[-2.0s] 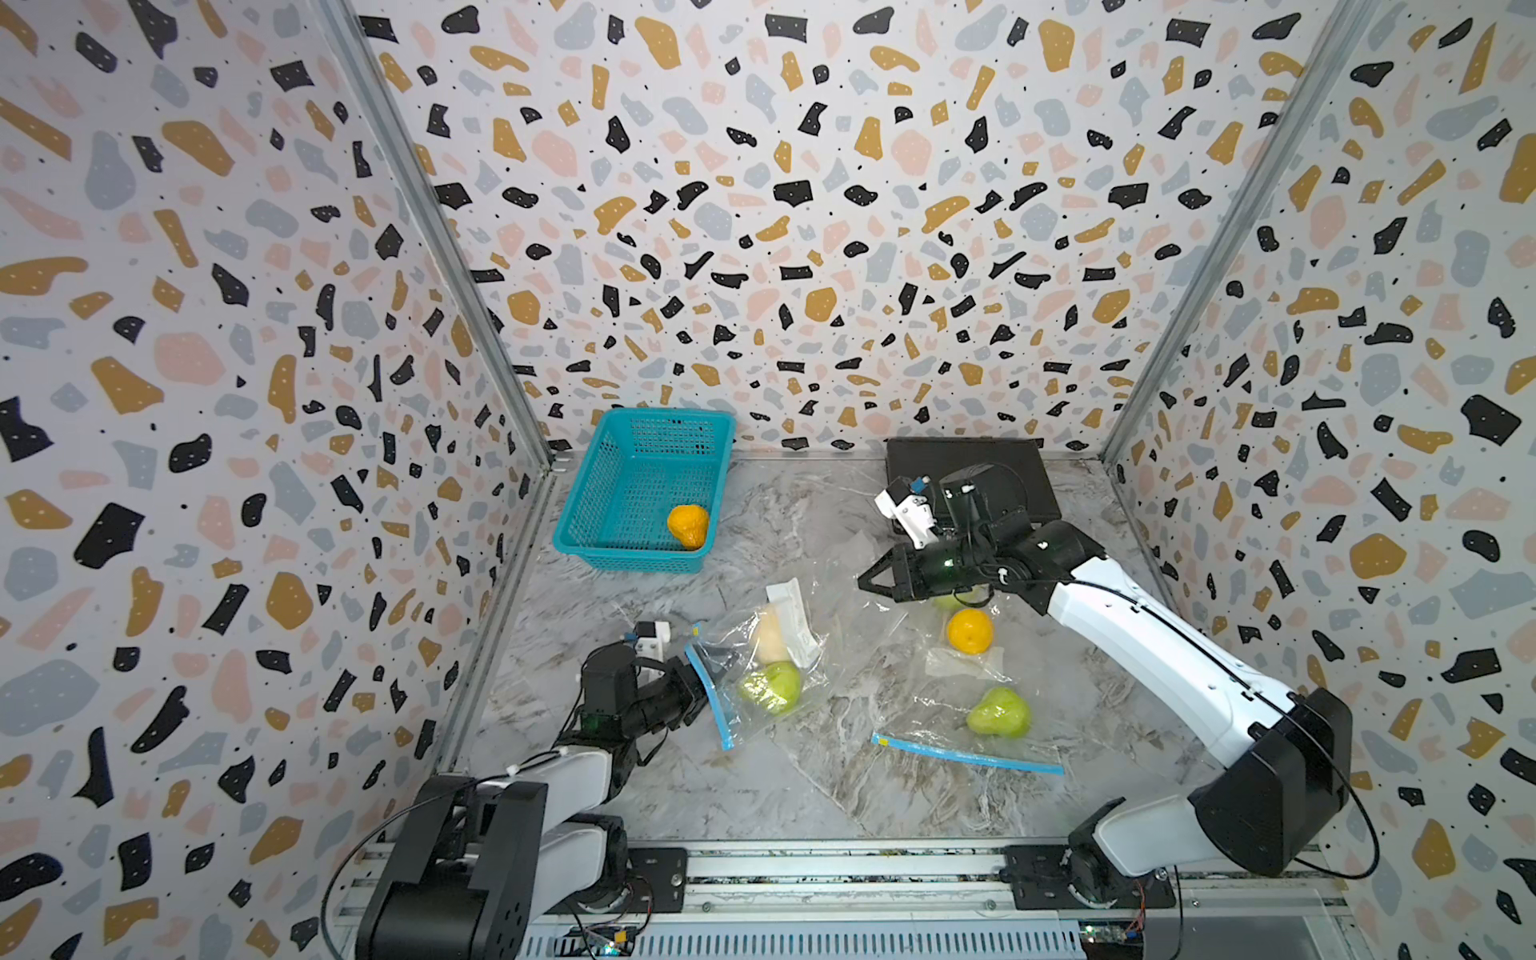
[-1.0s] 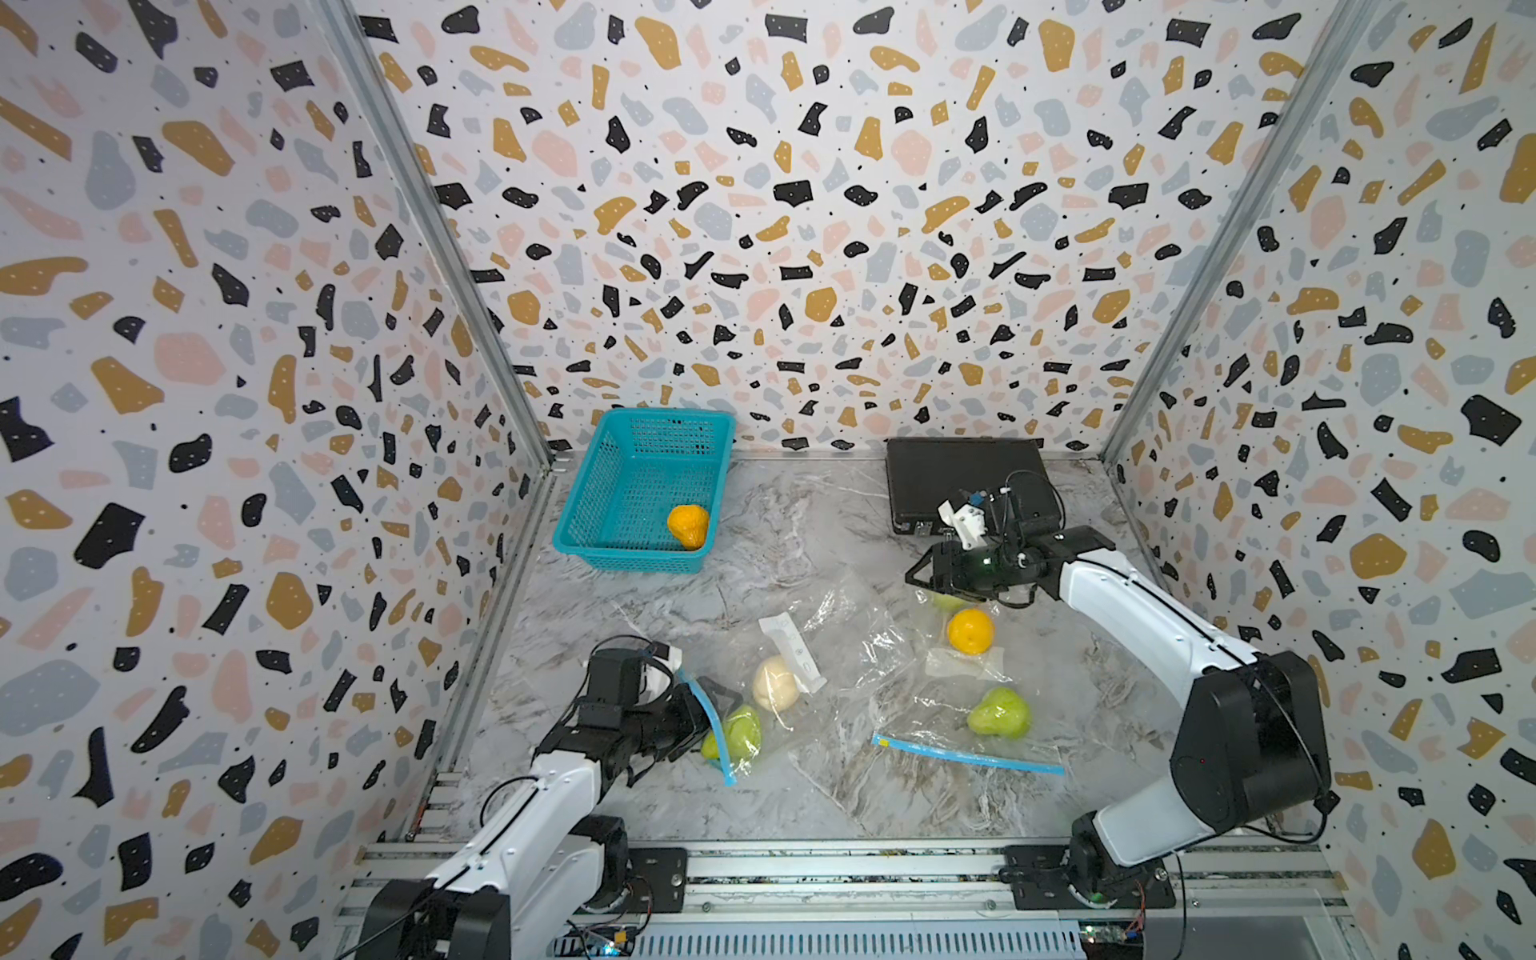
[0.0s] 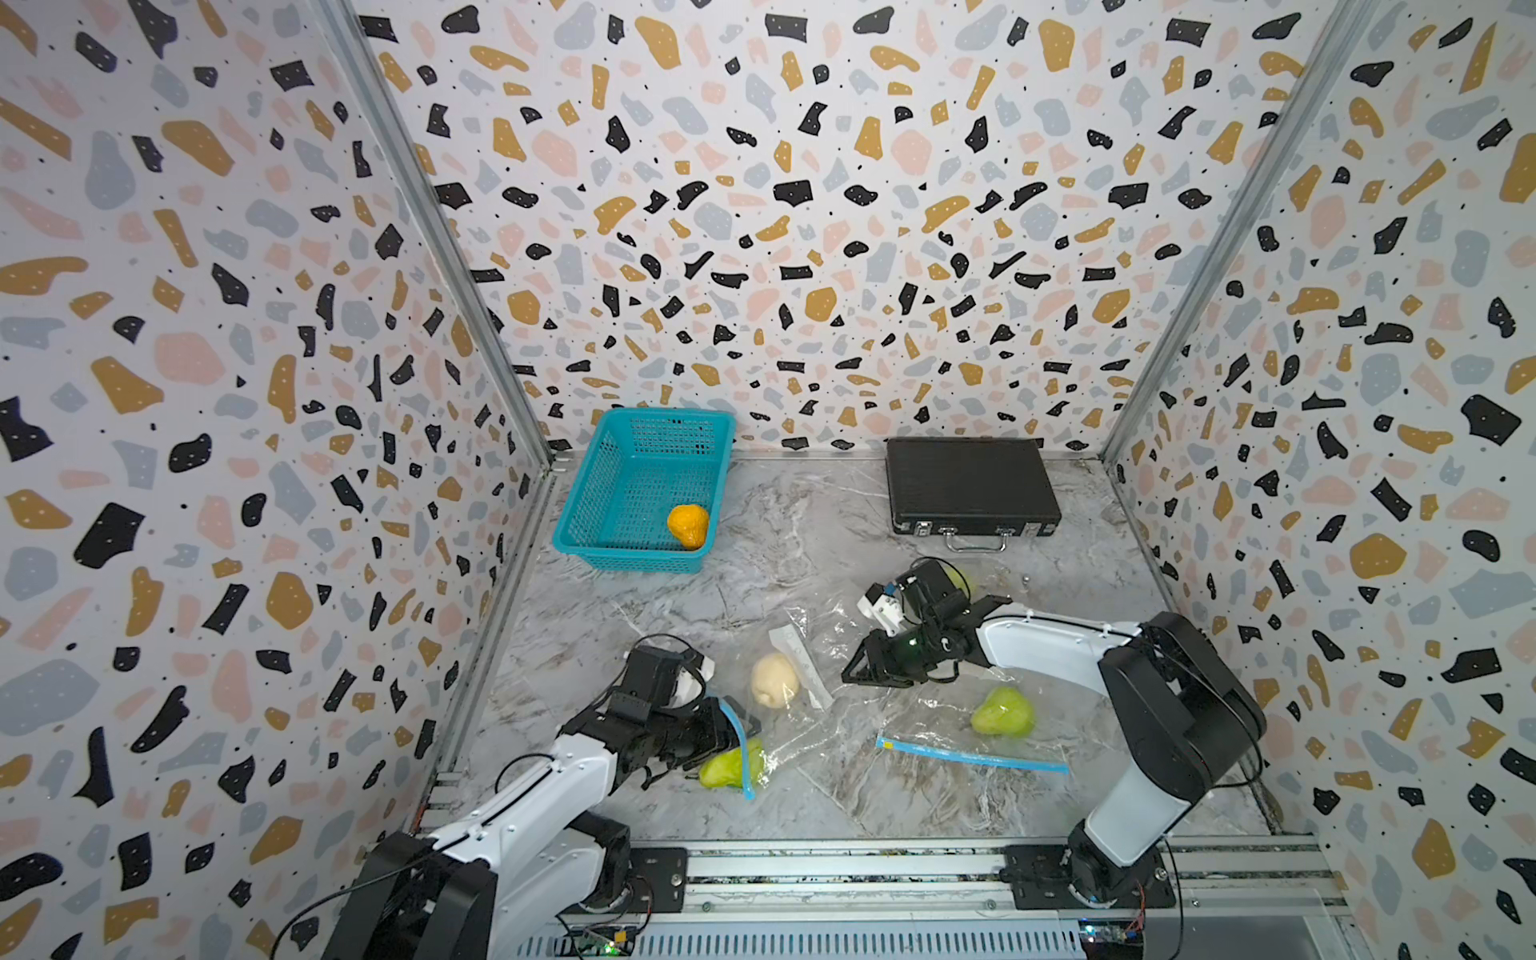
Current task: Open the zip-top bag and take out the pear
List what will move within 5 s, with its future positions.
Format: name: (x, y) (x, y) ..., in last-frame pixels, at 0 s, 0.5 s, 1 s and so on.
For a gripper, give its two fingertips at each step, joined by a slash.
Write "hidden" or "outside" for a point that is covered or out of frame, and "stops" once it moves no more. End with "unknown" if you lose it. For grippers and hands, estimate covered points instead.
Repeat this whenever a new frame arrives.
clear zip-top bag with blue strip: (811, 689) (817, 665) (823, 641) (821, 637) (818, 636) (818, 636) (814, 637) stops
green pear: (730, 768) (750, 730) (770, 691) (772, 661) (758, 673) (753, 668) (715, 638) (643, 512) stops
beige pear: (773, 679) (782, 658) (792, 636) (792, 632) stops
robot's left gripper: (730, 743)/(759, 729) (745, 728)/(764, 717) (743, 685)/(781, 663) (727, 697)/(771, 676) (733, 670)/(775, 653) (749, 660)/(779, 649) (690, 650)/(721, 636) (625, 510)/(653, 492) (623, 522)/(665, 494) (692, 631)/(707, 621) (731, 663)/(741, 656)
robot's right gripper: (843, 678)/(856, 681) (858, 639)/(867, 643) (872, 619)/(879, 623) stops

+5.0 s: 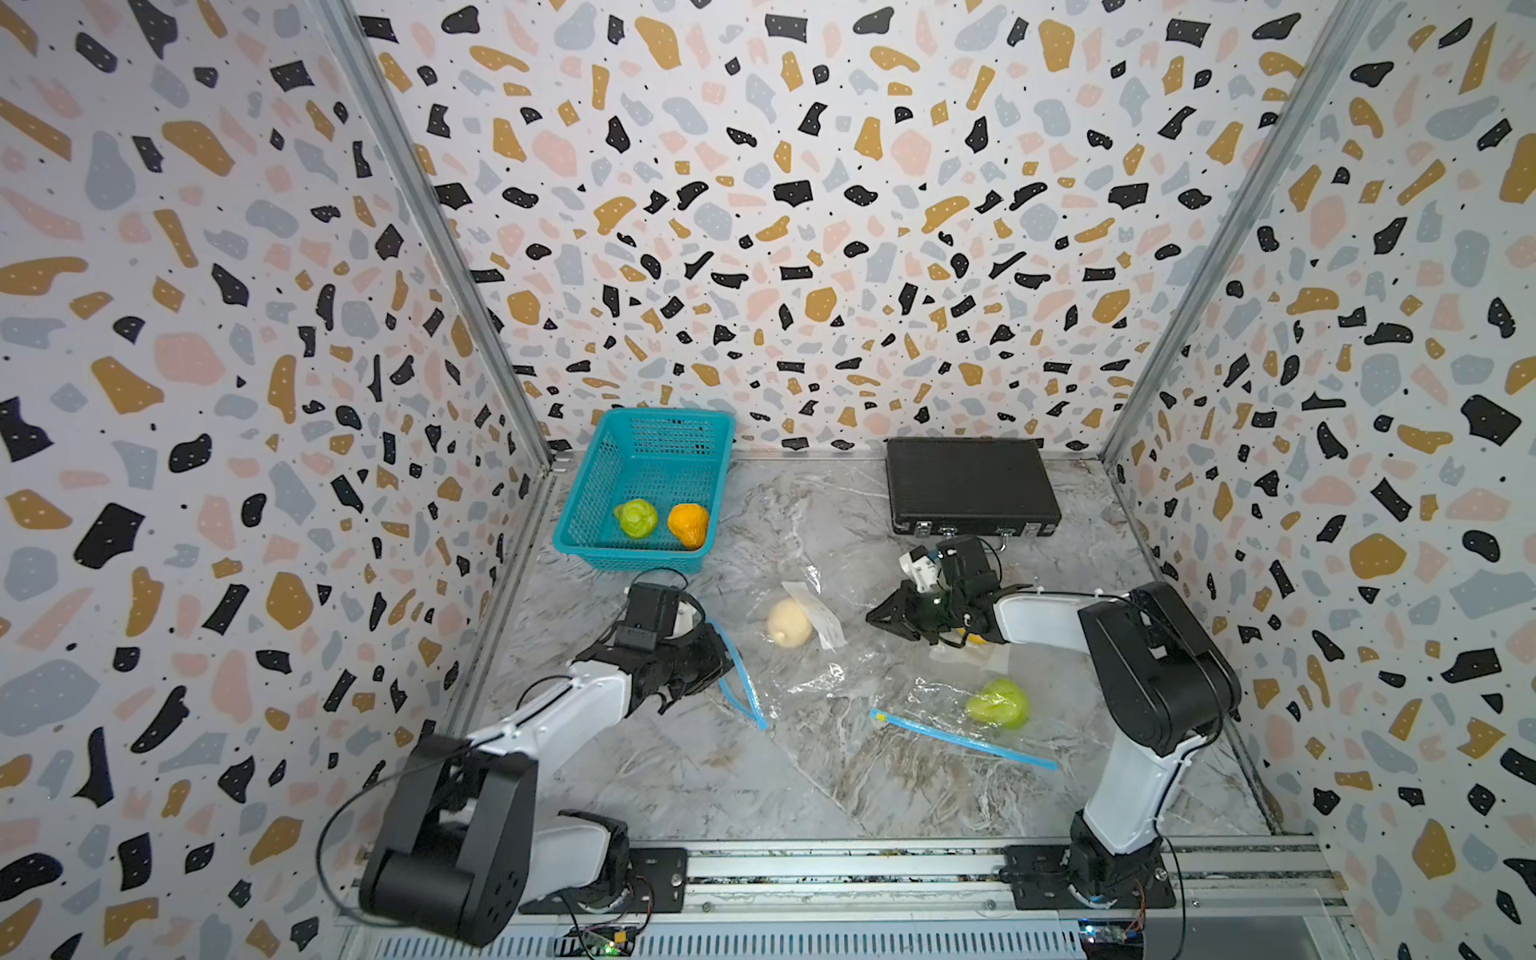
beige pear: (787, 622) (792, 614) (780, 617) (781, 613) (777, 619) (769, 618) (737, 622) (661, 580) (643, 500) (629, 533) (631, 533)
robot's left gripper: (731, 663)/(741, 656) (734, 640)/(749, 628) (738, 641)/(760, 621) (738, 639)/(767, 614) (746, 636)/(777, 612) (758, 619)/(784, 603) (724, 626)/(752, 612) (630, 562)/(660, 543) (629, 507)/(663, 478) (684, 496)/(726, 478) (745, 603)/(787, 595)
robot's right gripper: (867, 618)/(870, 621) (857, 551)/(861, 553) (809, 605)/(809, 605) (798, 616)/(798, 616) (794, 622)/(794, 622) (794, 633)/(794, 633) (811, 632)/(811, 632) (821, 600)/(821, 600) (919, 570)/(944, 579) (1010, 676)/(1049, 704) (996, 699)/(1009, 714)

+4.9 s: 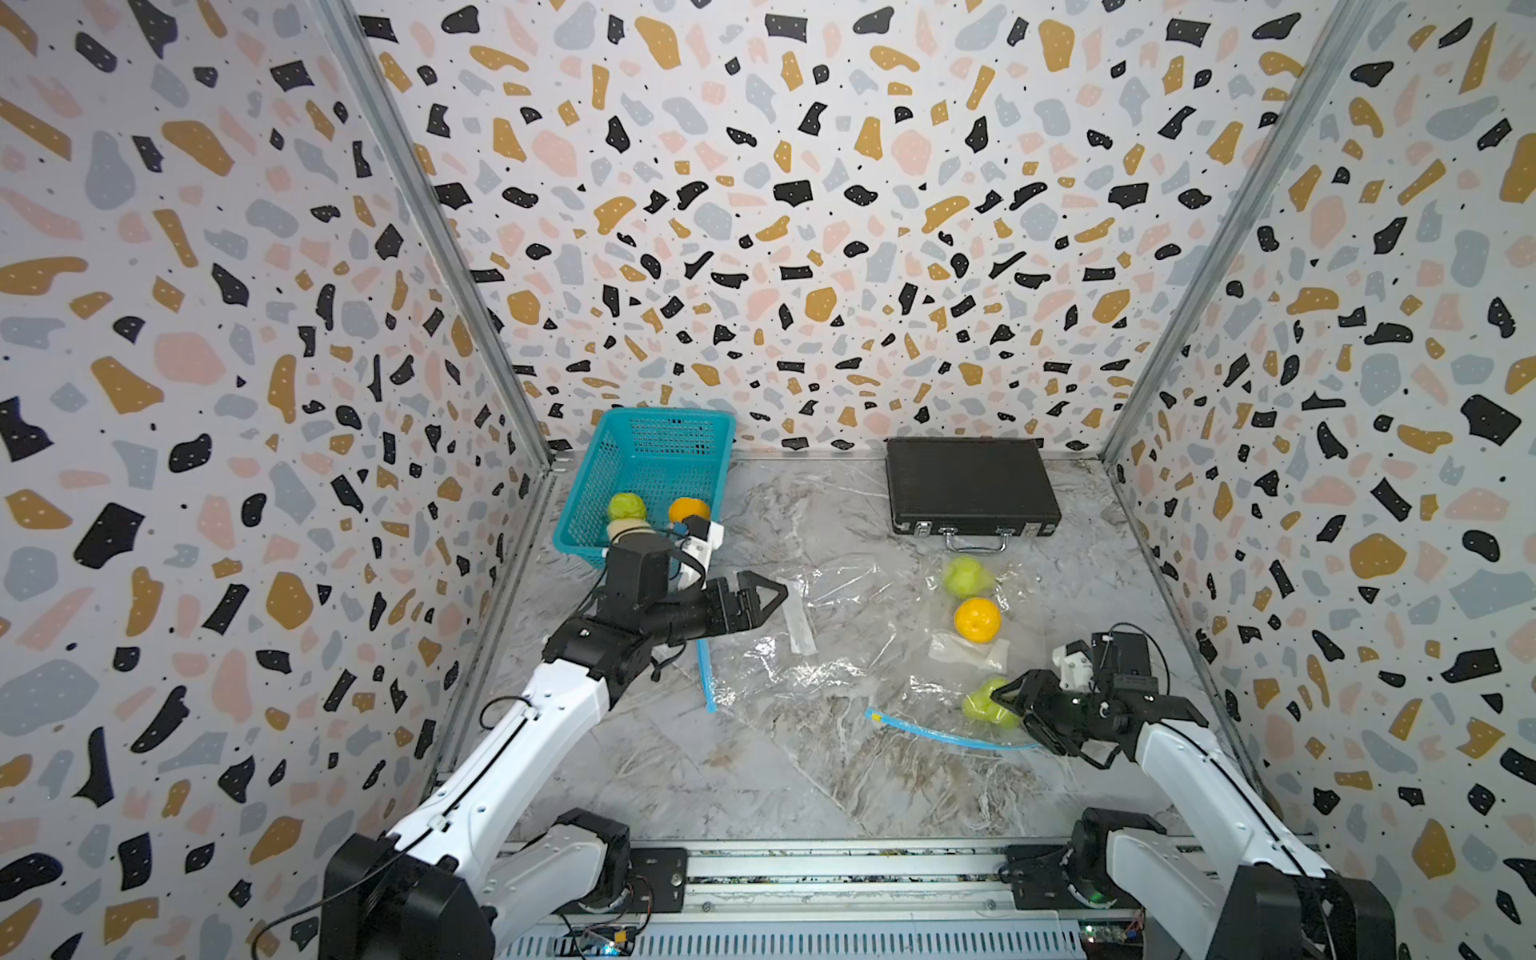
clear zip-top bag with blue strip: (799, 629) (799, 629) (799, 629) (799, 629) (790, 633) (721, 663) (682, 677) (677, 674) stops
clear zip-top bag with blue strip and yellow slider: (970, 662) (959, 604) (950, 600) (943, 600) (939, 602) (876, 627) (856, 632) (877, 620) (873, 632) stops
green pear: (994, 701) (978, 602) (962, 603) (955, 612) (942, 614) (854, 641) (826, 643) (857, 625) (850, 641) stops
orange pear: (977, 619) (972, 600) (964, 598) (955, 600) (950, 611) (874, 665) (853, 679) (886, 658) (878, 677) stops
green pear: (965, 576) (967, 579) (967, 591) (962, 598) (955, 611) (841, 666) (805, 680) (845, 657) (835, 675) stops
robot's left gripper: (742, 601)/(785, 591) (749, 569)/(793, 576) (784, 557)/(814, 616) (848, 584)/(867, 652) (884, 579)/(889, 597) (871, 559)/(871, 561) (856, 571)/(856, 573) stops
robot's right gripper: (996, 698)/(1015, 720) (1010, 609)/(1010, 609) (995, 565)/(995, 565) (993, 556)/(993, 556) (995, 553)/(995, 553) (1003, 509)/(1006, 527) (947, 530)/(958, 519) (871, 569)/(879, 548) (850, 553)/(855, 538) (839, 556)/(842, 547) (838, 559)/(843, 542)

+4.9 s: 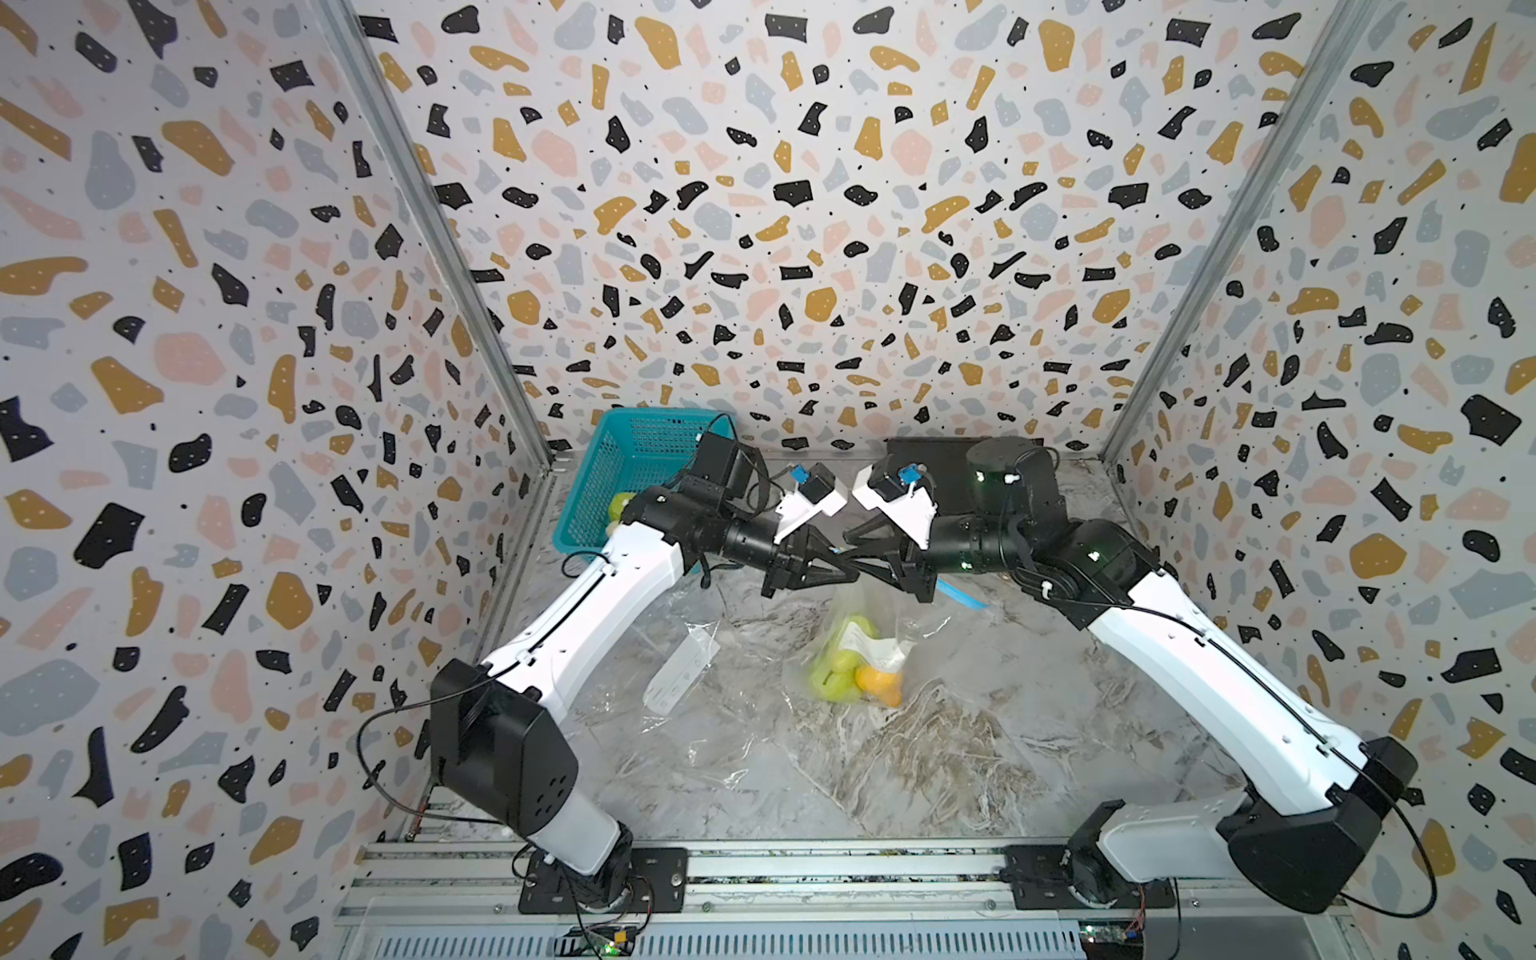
clear zip-top bag with blue strip and yellow slider: (871, 634) (871, 634) (864, 628) (854, 622) (845, 621) stops
green pear: (850, 643) (850, 643) (841, 640) (829, 634) (819, 636) (813, 634) stops
orange pear: (878, 682) (878, 682) (872, 676) (860, 663) (849, 658) stops
green pear: (835, 677) (835, 677) (827, 675) (816, 670) (805, 676) stops
robot's left gripper: (859, 577)/(859, 578) (858, 578)/(858, 580) (856, 573)/(856, 574) (851, 557)/(851, 558) (849, 552)/(849, 554) (841, 533)/(839, 546) (845, 537)/(843, 553) stops
robot's right gripper: (838, 558)/(843, 542) (840, 553)/(842, 546) (841, 551)/(842, 548) (857, 550)/(859, 547) (870, 543)/(871, 540) (866, 545)/(868, 543) stops

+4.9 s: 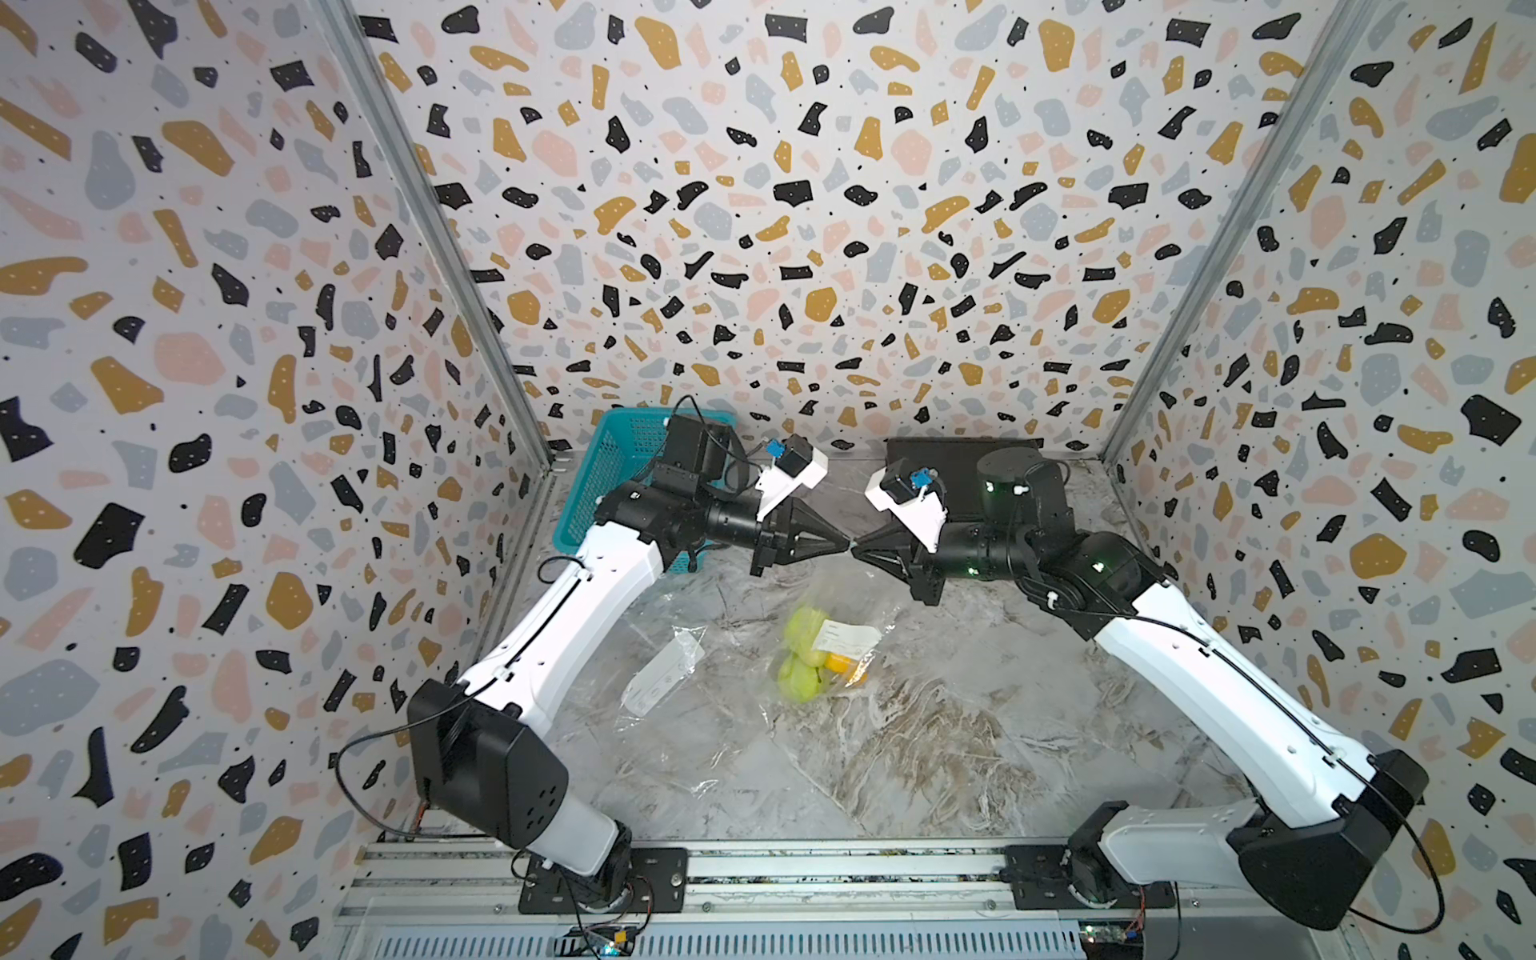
clear zip-top bag with blue strip and yellow slider: (838, 622) (836, 622) (834, 622) (833, 623) (834, 624) (835, 626) (840, 628) (832, 611) (847, 592) (866, 578) (864, 581)
orange pear: (840, 662) (844, 662) (843, 662) (843, 662) (845, 664) (843, 665) (844, 668) (829, 661) (826, 644) (827, 634) (831, 647)
green pear: (799, 677) (799, 677) (799, 677) (800, 678) (802, 679) (802, 681) (802, 683) (784, 665) (804, 634) (833, 609) (843, 608)
robot's left gripper: (849, 546)/(849, 547) (846, 544)/(846, 546) (846, 546)/(846, 548) (843, 548)/(843, 549) (842, 547)/(842, 549) (841, 545)/(841, 547) (832, 538)/(832, 540) (818, 515)/(818, 516) (805, 493)/(805, 494) (800, 478)/(801, 493) (825, 470)/(827, 509)
robot's right gripper: (855, 549)/(857, 545) (854, 553)/(859, 540) (848, 553)/(856, 536) (845, 551)/(847, 548) (848, 551)/(849, 547) (862, 554)/(863, 551) (885, 559)/(886, 556) (913, 585)/(916, 582) (930, 604)/(933, 601) (938, 618)/(941, 616) (920, 602)/(922, 600)

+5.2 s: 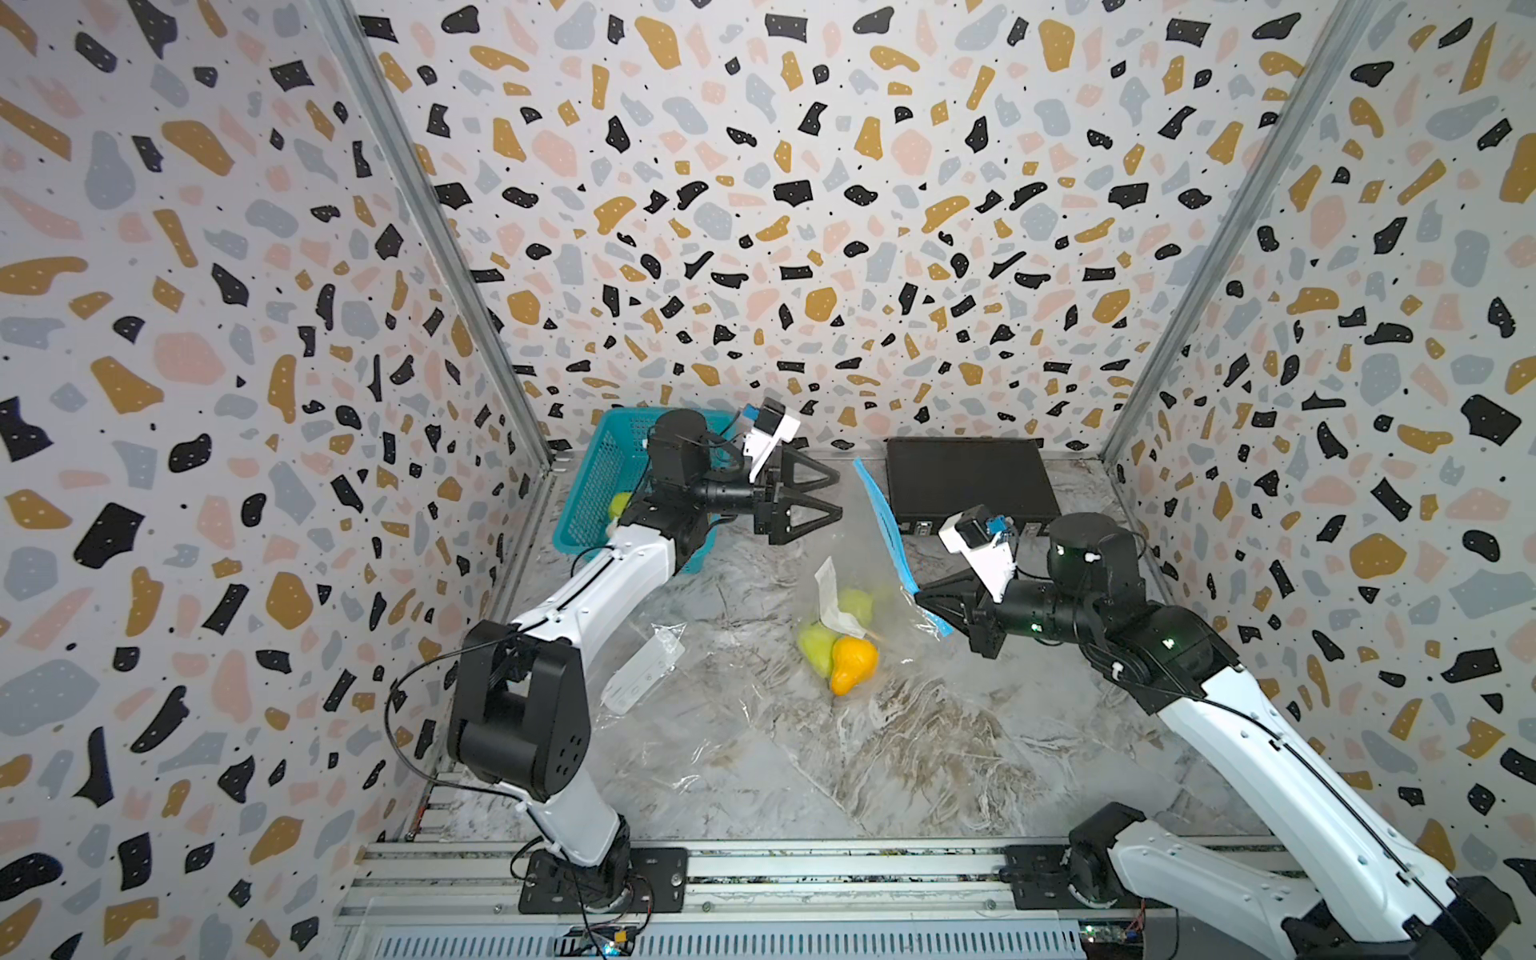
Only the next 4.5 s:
green pear: (818, 646) (818, 648) (830, 672) (828, 674) (828, 674) (821, 655) (816, 617) (783, 624) (794, 612) (817, 644)
orange pear: (852, 662) (850, 665) (866, 689) (866, 689) (866, 689) (864, 665) (857, 626) (825, 634) (833, 620) (858, 640)
green pear: (852, 612) (852, 614) (864, 634) (862, 634) (859, 634) (850, 614) (835, 578) (807, 587) (814, 576) (827, 598)
robot's left gripper: (840, 480)/(842, 516) (820, 466)/(824, 506) (835, 459)/(830, 500) (864, 474)/(852, 517) (862, 498)/(862, 500) (844, 494)/(844, 495) (823, 485)/(823, 486) (812, 477)/(812, 478) (831, 495)/(831, 497) (827, 530)/(827, 531)
robot's right gripper: (916, 597)/(918, 594) (915, 609)/(916, 606) (915, 608)/(917, 605) (911, 611)/(912, 607) (911, 611)/(913, 608) (930, 598)/(932, 595) (950, 594)/(953, 591) (952, 602)/(955, 599) (920, 580)/(922, 578) (919, 614)/(938, 593)

